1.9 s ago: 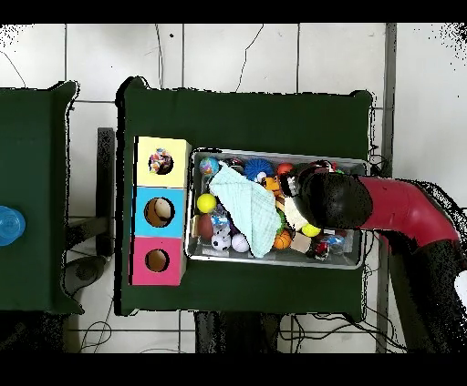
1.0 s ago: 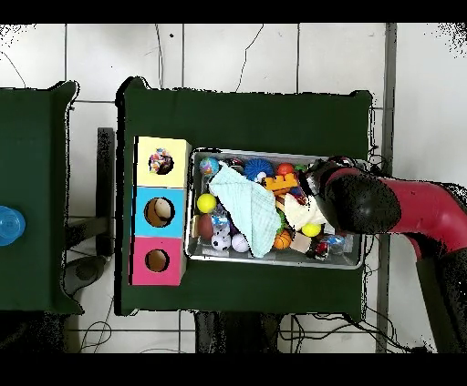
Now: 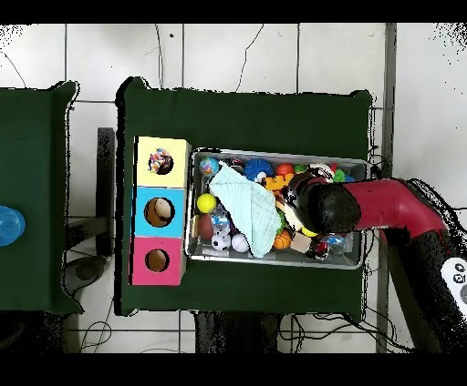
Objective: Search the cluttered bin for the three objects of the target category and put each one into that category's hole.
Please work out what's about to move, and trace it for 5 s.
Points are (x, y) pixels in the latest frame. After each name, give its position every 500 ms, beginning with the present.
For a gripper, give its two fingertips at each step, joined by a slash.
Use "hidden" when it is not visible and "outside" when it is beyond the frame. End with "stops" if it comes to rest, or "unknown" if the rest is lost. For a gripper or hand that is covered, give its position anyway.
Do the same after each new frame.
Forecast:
cream cloth: (309, 198) (309, 198) (309, 198) (309, 198) (309, 198) (309, 198) (310, 197) (310, 197) (310, 200) (286, 202) (263, 208)
gripper: (291, 184)/(303, 174) (295, 200)/(306, 190) (308, 204)/(319, 194) (303, 205)/(314, 195) (297, 208)/(307, 199) (296, 210)/(306, 201) (302, 206)/(302, 206) (302, 207)/(302, 207) (304, 205)/(304, 205) (286, 198)/(286, 198) (257, 197)/(257, 197)

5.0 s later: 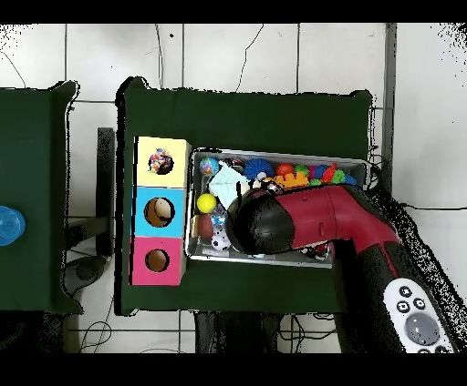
cream cloth: (263, 208) (261, 207) (264, 205) (269, 205) (277, 205) (293, 204) (309, 199) (316, 197) (321, 194) (323, 190) (324, 188)
gripper: (256, 197)/(256, 197) (255, 199)/(255, 199) (257, 202)/(257, 202) (267, 208)/(267, 208) (289, 212)/(289, 212) (308, 207)/(308, 207) (328, 199)/(328, 199) (334, 199)/(340, 194) (323, 199)/(336, 190) (287, 197)/(300, 187) (239, 193)/(250, 182)

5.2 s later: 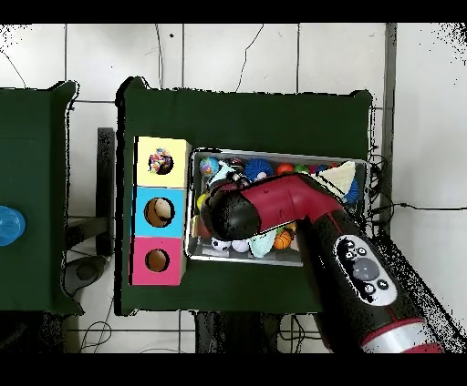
light blue cloth: (247, 208) (247, 208) (247, 208) (247, 208) (247, 208) (247, 206) (251, 204) (276, 207) (310, 213) (311, 209) (310, 204)
gripper: (220, 190)/(229, 179) (216, 195)/(225, 183) (234, 198)/(243, 187) (244, 203)/(254, 192) (245, 208)/(255, 198) (247, 203)/(247, 203) (253, 197)/(253, 197) (282, 206)/(282, 206) (314, 215)/(314, 215) (315, 209)/(315, 209) (318, 203)/(318, 203)

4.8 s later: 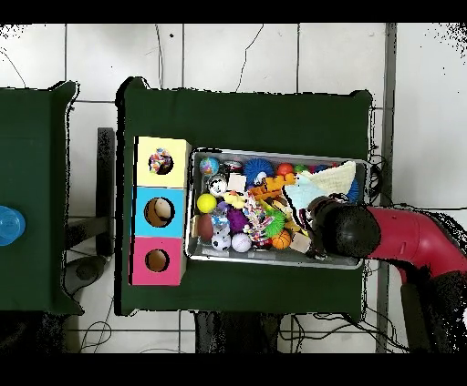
gripper: (316, 205)/(316, 205) (320, 202)/(320, 202) (328, 198)/(328, 198) (327, 198)/(340, 190) (330, 194)/(344, 186) (305, 181)/(320, 172) (263, 169)/(276, 159) (239, 170)/(250, 159) (246, 177)/(257, 167) (255, 181)/(267, 171) (258, 185)/(270, 176)

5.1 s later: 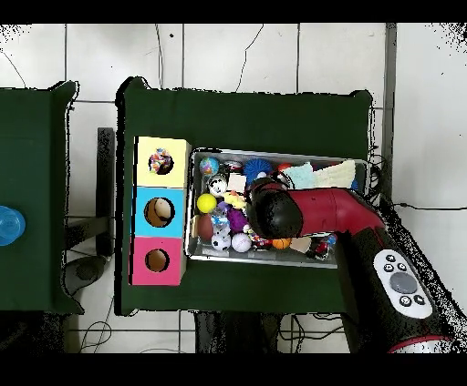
multicoloured rope toy: (255, 212) (255, 212) (255, 212) (255, 212) (253, 213) (256, 212) (257, 203) (247, 187) (232, 174) (196, 165) (146, 154)
gripper: (257, 185)/(269, 176) (253, 195)/(264, 186) (252, 202)/(263, 193) (248, 207)/(259, 198) (249, 209)/(249, 208) (252, 208)/(252, 208) (260, 197)/(260, 197) (250, 180)/(250, 180) (233, 168)/(233, 168) (190, 160)/(190, 160) (143, 148)/(143, 148)

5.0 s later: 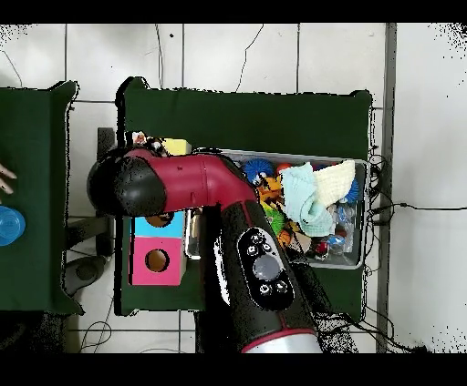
multicoloured rope toy: (146, 154) (161, 144) (186, 143) (187, 148) (175, 153) (162, 161) (152, 165) (154, 165) (164, 161) stops
gripper: (142, 148)/(142, 148) (160, 137)/(160, 137) (190, 138)/(190, 138) (190, 145)/(190, 145) (176, 150)/(176, 150) (161, 156)/(161, 156) (145, 164)/(145, 164) (151, 166)/(151, 166) (166, 157)/(166, 157) (166, 157)/(166, 157) (160, 154)/(175, 149)

